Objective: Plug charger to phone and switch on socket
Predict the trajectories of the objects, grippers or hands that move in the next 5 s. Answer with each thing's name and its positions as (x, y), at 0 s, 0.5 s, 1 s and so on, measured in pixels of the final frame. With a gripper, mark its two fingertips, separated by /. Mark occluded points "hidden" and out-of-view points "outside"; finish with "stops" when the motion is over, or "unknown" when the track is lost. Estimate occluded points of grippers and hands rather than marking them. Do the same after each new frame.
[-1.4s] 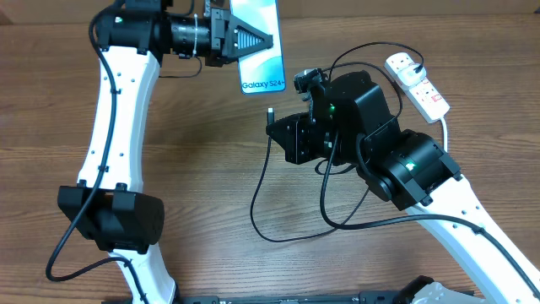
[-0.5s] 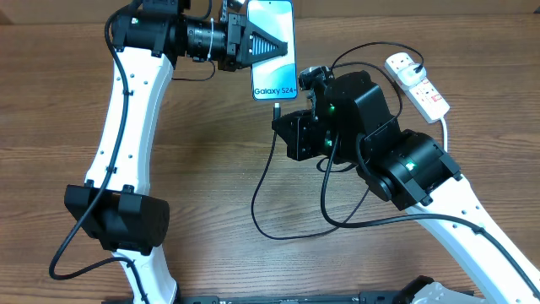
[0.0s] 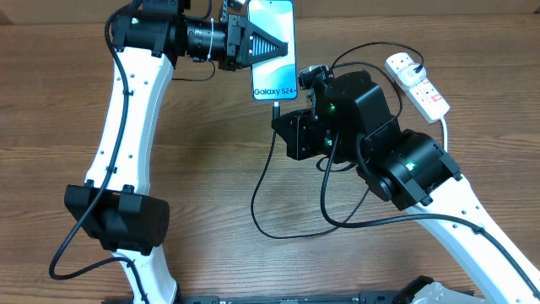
Galaxy smartphone: (273, 49) (273, 49) (273, 49) (273, 49) (273, 49) (273, 50) (272, 51) (269, 51) (272, 53) (263, 58) (269, 94)
robot's left gripper: (283, 49)/(283, 49) (284, 49)/(284, 49) (284, 49)/(284, 49) (284, 50)/(284, 50) (284, 50)/(284, 50) (284, 50)/(284, 50) (283, 52)/(283, 52) (281, 52)/(281, 52) (282, 54)/(282, 54) (272, 59)/(272, 59) (275, 96)/(275, 96)
robot's right gripper: (277, 124)/(277, 124) (277, 122)/(277, 122) (276, 122)/(276, 122) (276, 122)/(276, 122) (276, 122)/(276, 122) (277, 121)/(277, 121) (276, 121)/(276, 121) (274, 119)/(274, 119) (262, 115)/(282, 110) (279, 113)/(311, 111) (350, 109)/(389, 125)

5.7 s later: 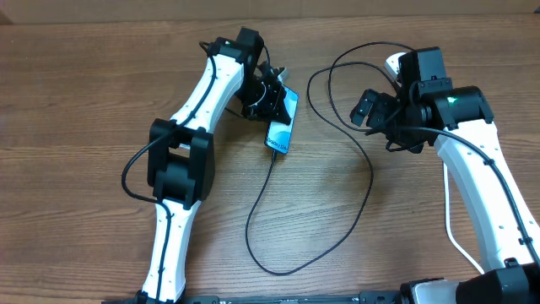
Galaxy smartphone: (282, 119) (278, 118) (275, 116) (277, 117) (278, 118) (278, 120) (274, 122) (270, 124) (267, 124) stops
robot's left gripper: (287, 121)/(287, 121) (280, 118)/(280, 118) (279, 118)/(279, 118) (280, 118)/(281, 117) (275, 119)/(281, 118) (272, 120)/(279, 118) (269, 124)/(277, 123) (260, 126)/(273, 124) (255, 127)/(270, 125) (246, 126)/(265, 125) (244, 97)/(266, 96)

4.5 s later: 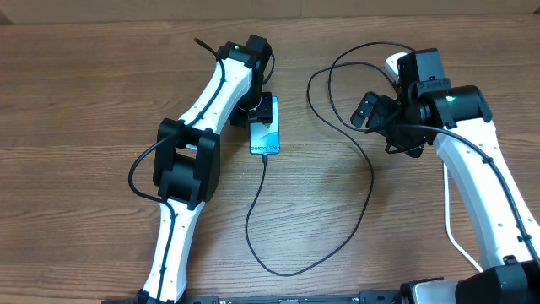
robot's left gripper: (246, 126)/(265, 125) (244, 97)/(266, 96) (218, 43)/(268, 40) (172, 121)/(229, 121) (141, 171)/(197, 155) (155, 160)/(208, 146) (163, 158)/(215, 144) stops
robot's right gripper: (355, 120)/(394, 140) (355, 120)/(394, 139) (355, 120)/(394, 140) (355, 116)/(393, 135) (358, 111)/(398, 128) (444, 48)/(483, 70) (449, 64)/(486, 82) (434, 78)/(468, 95) (438, 78)/(470, 97) (431, 83)/(463, 101) (428, 80)/(459, 98)

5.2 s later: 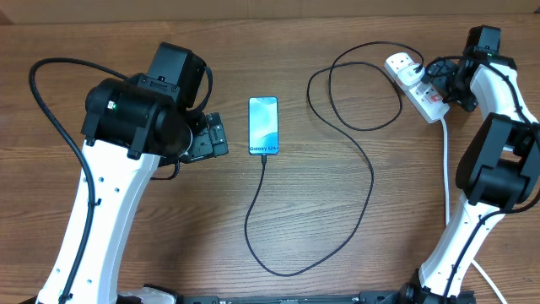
robot's right gripper: (428, 81)/(459, 100) (428, 82)/(459, 101) (426, 84)/(457, 102) (426, 90)/(459, 109) (467, 82)/(512, 111) (445, 180)/(493, 208) (444, 179)/(492, 208) (407, 183)/(455, 187) (387, 181)/(431, 177) (380, 173)/(424, 165) (375, 175)/(420, 165)

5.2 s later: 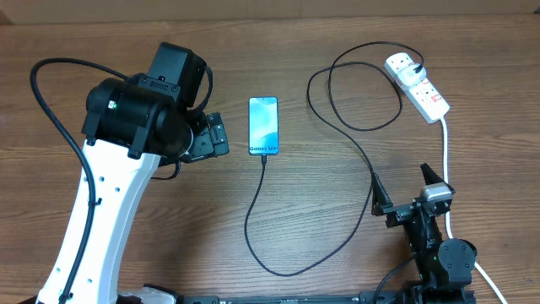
robot's left gripper: (165, 158)/(216, 144) (165, 158)/(216, 144) (165, 158)/(216, 144) (165, 158)/(216, 144) (164, 158)/(216, 144) (169, 133)/(218, 118) (128, 188)/(174, 166) (147, 174)/(195, 176) (155, 170)/(202, 178) (157, 170)/(203, 179) (149, 178)/(194, 179)

